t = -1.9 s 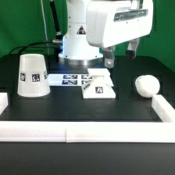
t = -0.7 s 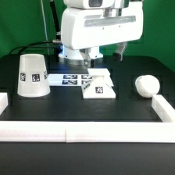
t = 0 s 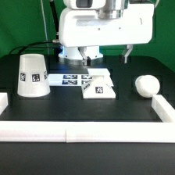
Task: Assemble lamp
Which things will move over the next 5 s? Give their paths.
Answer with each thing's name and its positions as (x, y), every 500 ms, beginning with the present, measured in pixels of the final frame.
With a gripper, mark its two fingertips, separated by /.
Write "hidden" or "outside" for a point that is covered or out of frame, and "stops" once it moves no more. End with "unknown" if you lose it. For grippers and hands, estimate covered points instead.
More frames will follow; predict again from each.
white lamp base: (98, 86) (98, 86) (98, 86) (98, 86) (98, 86) (98, 86) (100, 87) (102, 88) (107, 94) (120, 104) (135, 111)
gripper: (89, 65)/(119, 63) (87, 65)/(116, 65) (87, 66)/(115, 66) (89, 68)/(116, 68) (84, 71)/(110, 70) (85, 76)/(110, 75) (88, 76)/(107, 75) (88, 76)/(108, 75) (96, 83)/(117, 82) (105, 92)/(128, 90) (122, 99)/(147, 97)

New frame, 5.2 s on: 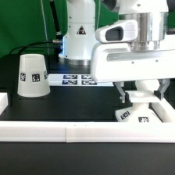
white lamp base: (140, 113) (142, 114) (144, 115) stops
gripper: (127, 101)/(154, 99) (133, 104)/(160, 102) (131, 99)/(163, 96) (129, 84)/(158, 81) (136, 77)/(163, 75) (138, 78)/(165, 75) (138, 80)/(163, 77) (137, 79)/(162, 77) (137, 78)/(162, 77) (136, 79)/(161, 77) (136, 81)/(160, 80)

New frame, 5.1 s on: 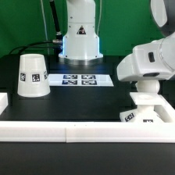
white lamp bulb: (147, 86) (147, 86) (147, 86) (147, 85) (145, 77) (142, 64) (138, 55) (135, 57) (132, 58) (129, 60) (132, 57)
gripper: (136, 82)/(160, 80) (134, 85)/(158, 84) (134, 89)/(158, 88) (136, 89)/(156, 88) (134, 87)/(153, 85) (130, 68)/(150, 63) (127, 62)/(149, 58) (128, 66)/(150, 62) (122, 61)/(144, 58) (116, 57)/(137, 56) (122, 51)/(143, 50)

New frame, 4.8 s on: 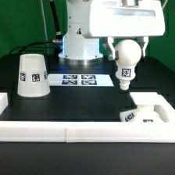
white lamp base: (145, 115) (145, 115) (145, 115) (145, 115) (145, 115) (145, 115) (145, 115) (144, 114) (143, 113) stops
white lamp bulb: (127, 62) (140, 50) (142, 52) (147, 55) (147, 56) (150, 60) (151, 65) (150, 68) (149, 71) (148, 73) (145, 73)
gripper: (117, 59)/(138, 58) (129, 45)/(152, 45) (131, 48)/(153, 47) (135, 51)/(158, 50) (136, 51)/(159, 51) (140, 54)/(161, 54) (141, 60)/(162, 59) (141, 64)/(162, 63) (141, 66)/(162, 65) (134, 70)/(158, 68) (129, 68)/(154, 67)

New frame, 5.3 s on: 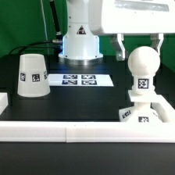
white lamp base: (142, 112) (141, 113) (141, 113) (141, 113) (141, 113) (141, 113) (141, 113) (142, 114) (143, 114) (145, 114) (145, 114)
white lamp bulb: (144, 73) (142, 74) (143, 73) (145, 73) (143, 74) (144, 74) (145, 74) (146, 74) (148, 74) (150, 75) (149, 75)
gripper: (126, 61)/(152, 59) (126, 55)/(152, 54) (128, 60)/(153, 56) (133, 60)/(159, 54) (133, 63)/(158, 57) (134, 65)/(155, 60) (134, 65)/(155, 60) (133, 64)/(160, 62) (134, 63)/(165, 63) (138, 62)/(168, 65) (136, 62)/(171, 66)

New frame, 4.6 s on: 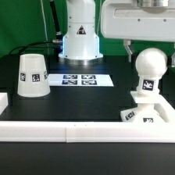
gripper: (138, 62)/(168, 65) (135, 63)/(171, 65) (134, 65)/(172, 64) (138, 67)/(170, 62) (143, 68)/(165, 61) (147, 69)/(158, 61) (149, 70)/(153, 62) (147, 70)/(155, 63) (141, 69)/(162, 64) (136, 68)/(166, 66) (134, 67)/(166, 67)

